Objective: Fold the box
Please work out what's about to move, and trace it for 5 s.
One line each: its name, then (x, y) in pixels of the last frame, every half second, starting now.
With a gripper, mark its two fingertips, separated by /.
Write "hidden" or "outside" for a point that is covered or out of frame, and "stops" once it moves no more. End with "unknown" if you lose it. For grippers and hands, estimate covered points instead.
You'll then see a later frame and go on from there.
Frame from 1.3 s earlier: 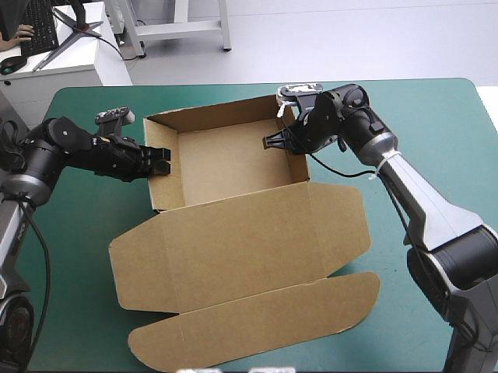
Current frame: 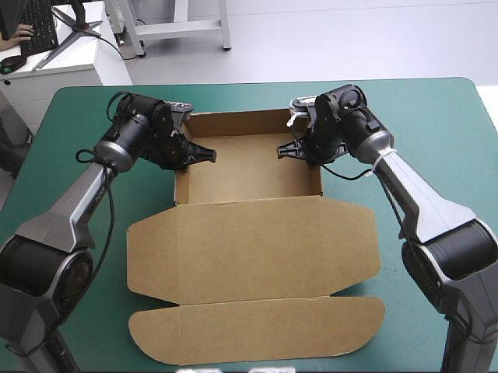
brown cardboard box with lid: (254, 241) (252, 249) (254, 252) (254, 252) (254, 252) (254, 252) (254, 252) (252, 254) (254, 255) (333, 228) (425, 217)
left gripper: (186, 171)/(181, 169) (190, 181)/(185, 180) (202, 180)/(177, 176) (203, 126)/(176, 122) (161, 104)/(130, 99) (110, 109)/(74, 102) (93, 210)/(53, 205) (88, 274)/(44, 269) (87, 294)/(42, 289) (84, 306)/(40, 299) (83, 309)/(40, 302)
right gripper: (310, 166)/(315, 165) (304, 178)/(310, 177) (297, 171)/(320, 168) (303, 148)/(330, 144) (304, 146)/(332, 142) (302, 152)/(331, 147) (296, 167)/(324, 163) (300, 174)/(311, 172) (301, 173)/(307, 172) (390, 154)/(395, 154) outside

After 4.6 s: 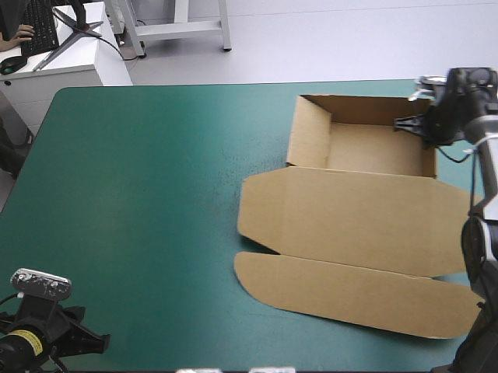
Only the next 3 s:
brown cardboard box with lid: (364, 217) (445, 217) (449, 215) stops
left gripper: (83, 309)/(40, 302) (83, 309)/(40, 302) (84, 309)/(40, 302) (90, 303)/(47, 296) (95, 302)/(53, 295) (103, 308)/(61, 299) (102, 309)/(60, 300)
right gripper: (425, 147)/(430, 147) outside outside (481, 141)/(496, 148) (448, 245)/(491, 243) (428, 302)/(474, 297) (424, 305)/(471, 301)

